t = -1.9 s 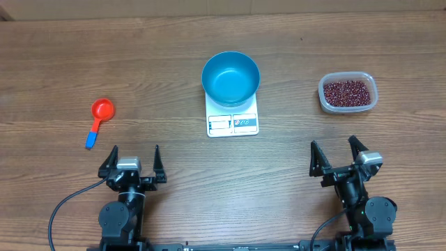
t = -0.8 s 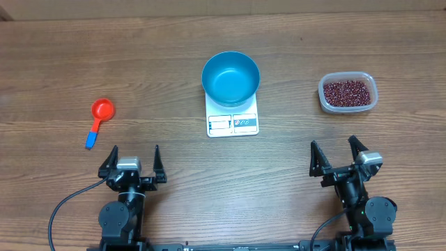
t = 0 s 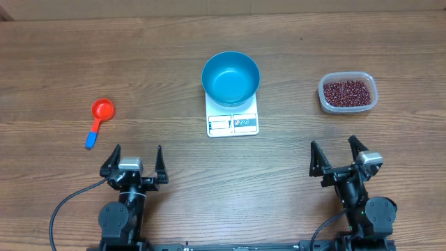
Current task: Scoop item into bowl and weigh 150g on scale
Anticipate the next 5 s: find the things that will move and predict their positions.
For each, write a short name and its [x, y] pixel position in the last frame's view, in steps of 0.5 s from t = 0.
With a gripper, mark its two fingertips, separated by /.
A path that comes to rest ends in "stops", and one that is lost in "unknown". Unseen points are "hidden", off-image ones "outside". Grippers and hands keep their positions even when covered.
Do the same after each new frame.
red scoop with blue handle: [100, 120] [100, 120] [100, 120] hidden hidden [100, 120] [101, 119] [108, 112] [125, 93] [161, 82] [218, 96]
robot's left gripper: [120, 146]/[158, 147] [117, 137]/[157, 139] [128, 101]/[166, 106] [140, 83]/[173, 91] [94, 83]/[122, 83] [75, 109]/[91, 107] [90, 106]/[103, 107] [100, 102]/[100, 102] [95, 92]/[95, 92] [163, 80]/[163, 80] [205, 97]/[206, 97]

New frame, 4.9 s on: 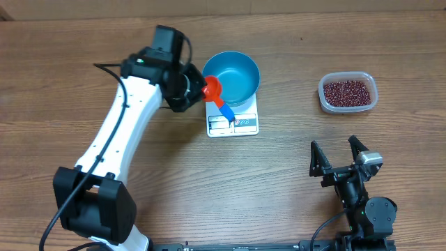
red scoop with blue handle: [217, 96] [224, 96] [222, 90] [224, 88] [224, 88] [225, 91] [226, 93] [228, 94] stops
robot's left gripper: [203, 95]/[203, 95] [198, 93]/[199, 93] [196, 89]/[196, 88] [196, 89]/[196, 88] [196, 90]/[196, 89] [202, 93]/[202, 93] [204, 95]/[204, 94] [208, 97]/[208, 96] [213, 99]/[213, 98] stops
robot's right gripper: [314, 143]/[349, 137] [300, 152]/[324, 139] [292, 150]/[308, 134] [280, 108]/[286, 112] [255, 104]/[259, 106] [234, 104]/[240, 106] [233, 100]/[237, 101] stops

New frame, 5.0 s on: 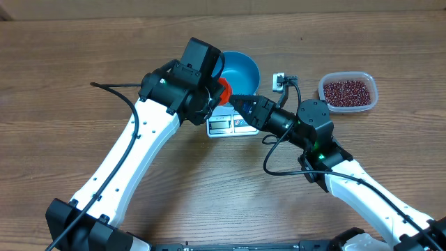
red scoop with blue handle: [230, 96] [230, 96] [240, 100] [282, 97] [319, 95] [328, 98] stops
robot's left gripper: [212, 100]/[212, 100] [208, 109]/[220, 93] [182, 105]/[206, 78] [182, 87]/[212, 75] [226, 104]/[226, 104] [246, 124]/[246, 124] [242, 118]/[242, 118] [240, 118]/[240, 119] stops
robot's right gripper: [232, 98]/[235, 99] [233, 98]/[233, 98] [245, 103]/[245, 103] [280, 109]/[280, 109] [325, 99]/[325, 99] [330, 100]/[330, 100] stops

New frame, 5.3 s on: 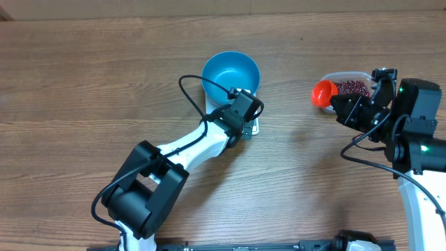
red scoop with blue handle: [331, 98] [331, 99] [331, 102] [335, 102] [340, 103] [344, 104] [345, 103] [345, 103] [346, 103] [354, 96] [360, 90]
robot's left gripper: [237, 121]/[237, 121] [238, 122]/[238, 122] [251, 104]/[251, 104] [228, 110]/[228, 110] [208, 137]/[208, 137] [199, 138]/[213, 149] [192, 134]/[221, 153] stops
robot's right gripper: [332, 100]/[332, 100] [332, 100]/[332, 100] [331, 105]/[331, 105] [331, 105]/[331, 105] [339, 105]/[339, 105] [343, 106]/[343, 106] [344, 106]/[344, 106] [344, 105]/[344, 105] [344, 107]/[344, 107] [358, 93]/[358, 93] [388, 67]/[388, 67]

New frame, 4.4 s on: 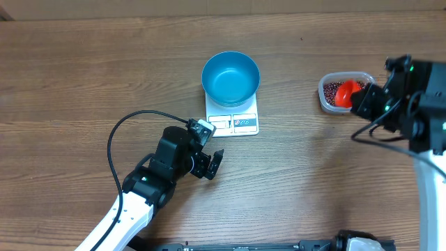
red scoop with blue handle: [353, 97] [359, 91] [365, 85] [364, 89] [363, 91] [362, 92] [361, 93] [356, 93] [350, 94] [347, 95] [346, 96]
robot's right gripper: [354, 97]/[354, 97] [389, 66]/[389, 66] [371, 81]/[371, 81] [366, 88]/[366, 88] [364, 90]/[364, 90] [363, 91]/[363, 91] [364, 91]/[364, 91] [351, 96]/[351, 96] [342, 99]/[342, 99] [345, 100]/[345, 100] [341, 100]/[341, 100]

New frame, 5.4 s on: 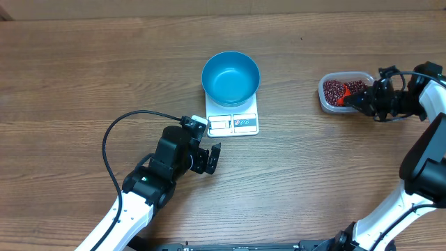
red scoop with blue handle: [346, 96] [348, 97] [357, 96] [362, 94] [359, 90] [352, 87] [329, 82] [291, 77] [266, 73] [249, 71] [236, 72]
robot's right gripper: [345, 101]/[345, 101] [348, 102]/[348, 102] [358, 99]/[358, 99] [365, 100]/[365, 100] [365, 100]/[365, 100] [360, 95]/[360, 95] [331, 89]/[331, 89] [294, 86]/[294, 86] [262, 79]/[262, 79] [244, 77]/[244, 77] [239, 79]/[239, 79]

